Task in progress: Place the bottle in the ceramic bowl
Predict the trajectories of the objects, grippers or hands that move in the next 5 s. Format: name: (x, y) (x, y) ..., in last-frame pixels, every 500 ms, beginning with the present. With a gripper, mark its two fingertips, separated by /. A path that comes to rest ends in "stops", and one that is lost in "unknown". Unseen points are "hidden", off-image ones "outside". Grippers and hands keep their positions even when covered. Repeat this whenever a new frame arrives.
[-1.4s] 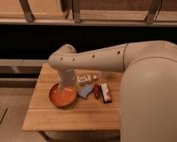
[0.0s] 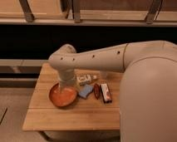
robot's right gripper: (62, 93)/(79, 92) (62, 93)/(79, 92) (64, 88)/(81, 87) (88, 64)/(103, 68) (93, 64)/(108, 69) (92, 65)/(106, 71) (86, 67)/(98, 73) (84, 67)/(96, 73) (84, 68)/(95, 74) (83, 71)/(94, 77) (83, 73)/(93, 80)

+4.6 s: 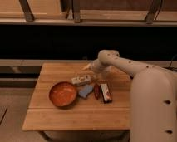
clear plastic bottle with white label: (84, 80) (84, 80) (83, 80) (83, 80) (80, 76) (75, 77) (70, 84) (64, 90) (62, 93) (63, 91) (63, 88)
robot's right gripper: (83, 71)/(94, 78) (83, 74)/(93, 81) (84, 77)/(90, 82) (87, 78)/(87, 79) (87, 70)/(87, 70) (77, 68)/(78, 68) (69, 80)/(70, 80) (64, 85)/(68, 87) (60, 83)/(72, 88) stops

